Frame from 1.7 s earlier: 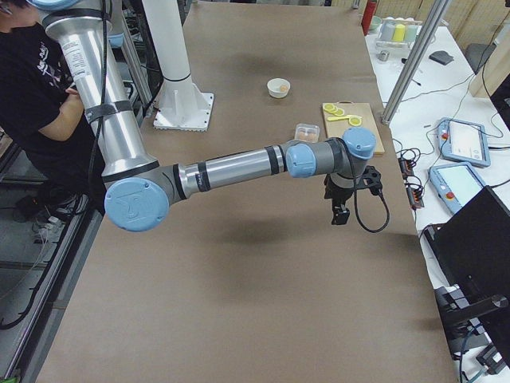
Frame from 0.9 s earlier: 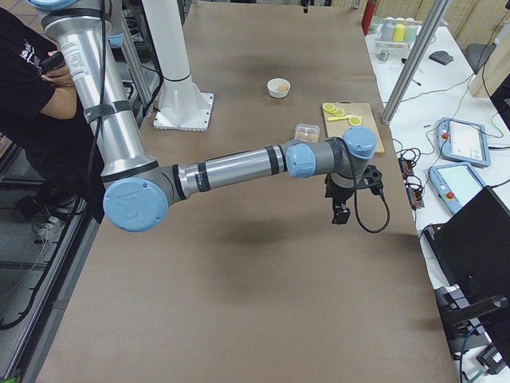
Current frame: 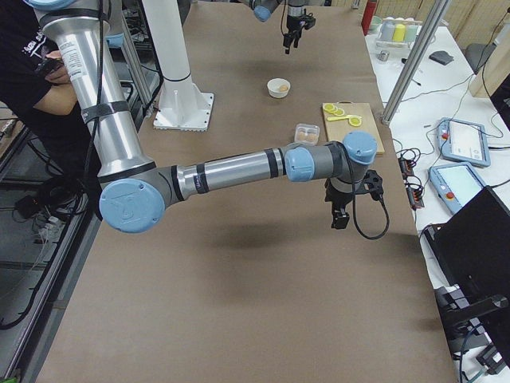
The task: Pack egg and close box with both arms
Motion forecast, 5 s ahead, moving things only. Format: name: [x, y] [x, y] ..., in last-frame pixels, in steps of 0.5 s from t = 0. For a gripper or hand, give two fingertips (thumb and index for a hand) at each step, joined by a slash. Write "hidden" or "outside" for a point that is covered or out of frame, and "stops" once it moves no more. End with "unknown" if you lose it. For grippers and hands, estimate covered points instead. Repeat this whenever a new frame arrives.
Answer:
robot's left gripper: [296, 47]/[288, 53] [287, 62]/[280, 68] [287, 69]/[282, 76] [286, 74]/[281, 81] [285, 78]/[280, 86] [284, 82]/[279, 89] [283, 83]/[278, 90] [284, 84]/[279, 91] [287, 86]/[282, 93] stops

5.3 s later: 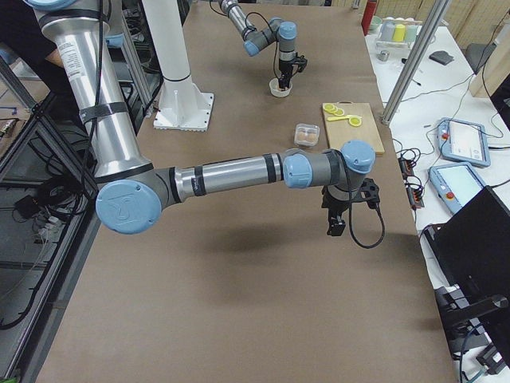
brown egg: [285, 88] [288, 87] [288, 86] [288, 86] [288, 86] [290, 84] [295, 80] [301, 82] [308, 91] [315, 99] [317, 105]
robot's left gripper: [288, 87]/[284, 93] [290, 84]/[285, 92] [290, 84]/[286, 91] [289, 85]/[285, 91] [288, 86]/[285, 90] [288, 82]/[285, 87] [292, 78]/[289, 82] [304, 85]/[302, 88] [312, 97]/[310, 100] [316, 103]/[314, 107] [318, 105]/[317, 109]

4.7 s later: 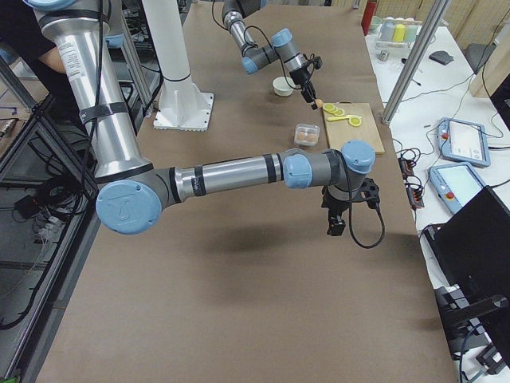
brown egg: [318, 103] [316, 106] [315, 109] [313, 112] [312, 115] hidden hidden hidden hidden hidden hidden
robot's left gripper: [317, 105]/[316, 108] [317, 106]/[316, 110] [314, 110]/[313, 114] [313, 112]/[312, 117] [312, 115]/[311, 120] [311, 113]/[309, 121] [313, 108]/[310, 117] [319, 88]/[315, 95] [328, 51]/[322, 58] [331, 27]/[324, 34] [328, 19]/[320, 26]
robot's right gripper: [325, 209]/[330, 234] [325, 208]/[331, 232] [326, 207]/[332, 231] [326, 207]/[332, 232] [326, 208]/[332, 233] [326, 208]/[332, 232] [329, 201]/[336, 226] [328, 176]/[339, 198] [317, 170]/[329, 187] [301, 164]/[309, 171] [294, 147]/[302, 153]

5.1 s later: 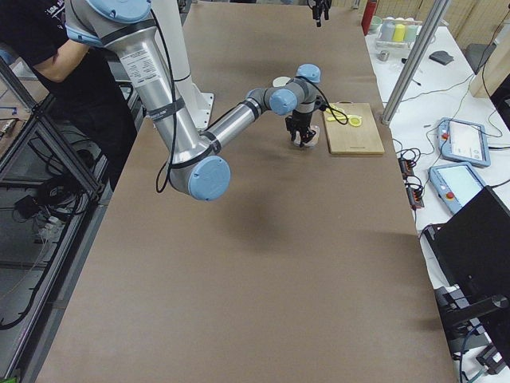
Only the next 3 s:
hand on the left: outside outside outside outside outside [102, 121]/[110, 128] [87, 139]/[97, 148]
robot's left gripper: [327, 19]/[319, 25] [326, 17]/[318, 24] [324, 17]/[317, 23] [320, 14]/[313, 21] [311, 4]/[307, 11] outside/[306, 3] outside/[305, 3]
robot's right gripper: [295, 142]/[303, 148] [303, 139]/[311, 144] [304, 131]/[313, 137] [308, 133]/[323, 143] [328, 153]/[343, 167] [338, 173]/[350, 191] [333, 195]/[341, 217]

